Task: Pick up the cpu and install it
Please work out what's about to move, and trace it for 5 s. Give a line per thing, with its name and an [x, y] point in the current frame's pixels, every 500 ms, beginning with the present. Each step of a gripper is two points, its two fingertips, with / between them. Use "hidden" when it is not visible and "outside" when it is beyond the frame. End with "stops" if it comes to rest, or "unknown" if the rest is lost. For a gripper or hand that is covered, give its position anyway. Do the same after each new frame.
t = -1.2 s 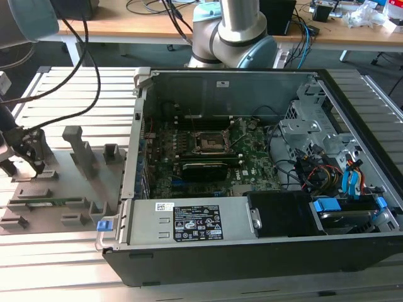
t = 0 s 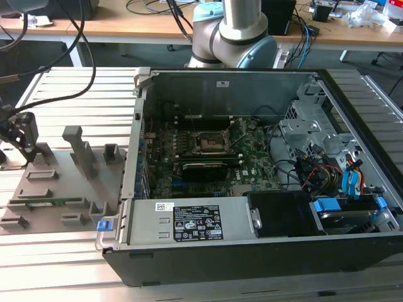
square silver CPU: [13, 160] [10, 154] [7, 149] [4, 143] [1, 137] hidden hidden hidden hidden hidden hidden
gripper: [30, 162]/[4, 164] [28, 159]/[2, 161] [24, 154]/outside [21, 150]/outside [16, 144]/outside [10, 135]/outside [6, 130]/outside [3, 126]/outside outside outside outside

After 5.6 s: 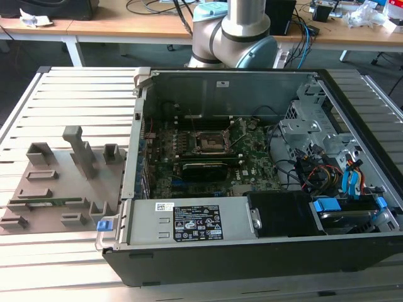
square silver CPU: hidden hidden [8, 93] [15, 92] [30, 92] [49, 91] [68, 91] [84, 90] [97, 90] [112, 89] [128, 89]
gripper: outside outside [12, 99]/outside [34, 99]/[1, 100] [52, 98]/[20, 100] [72, 98]/[40, 99] [85, 97]/[54, 99] [101, 97]/[70, 98] [116, 96]/[85, 98] [130, 96]/[100, 97] [146, 95]/[116, 97]

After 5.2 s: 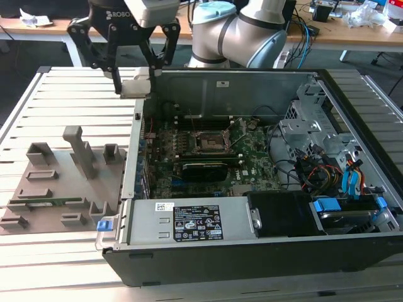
square silver CPU: [135, 89] [153, 88] [163, 88] [177, 88] [189, 87] [198, 87] [209, 87] [224, 87] [238, 87] [249, 87] [249, 89]
gripper: [153, 95]/[124, 96] [167, 94]/[138, 96] [177, 94]/[148, 96] [191, 94]/[162, 96] [203, 94]/[175, 95] [212, 94]/[184, 95] [224, 94]/[196, 95] [235, 93]/[208, 95] [245, 93]/[218, 95] [261, 93]/[235, 94] [263, 94]/[237, 95]

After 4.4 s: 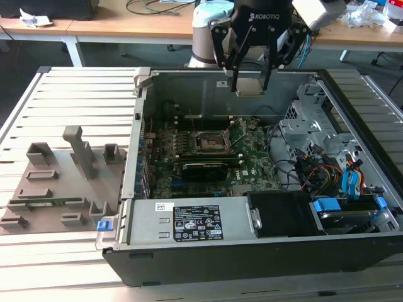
square silver CPU: [249, 87] [249, 89] [249, 91] [248, 92] [248, 94] [246, 99] [244, 103] [236, 105] [230, 106] [228, 109] [228, 110]
gripper: [258, 93]/[231, 94] [264, 94]/[238, 95] [261, 94]/[236, 96] [259, 97]/[234, 98] [257, 100]/[233, 102] [255, 106]/[231, 107] [252, 109]/[230, 110] [249, 109]/[227, 110] [239, 112]/[217, 113] [237, 115]/[216, 116] [237, 115]/[216, 116]

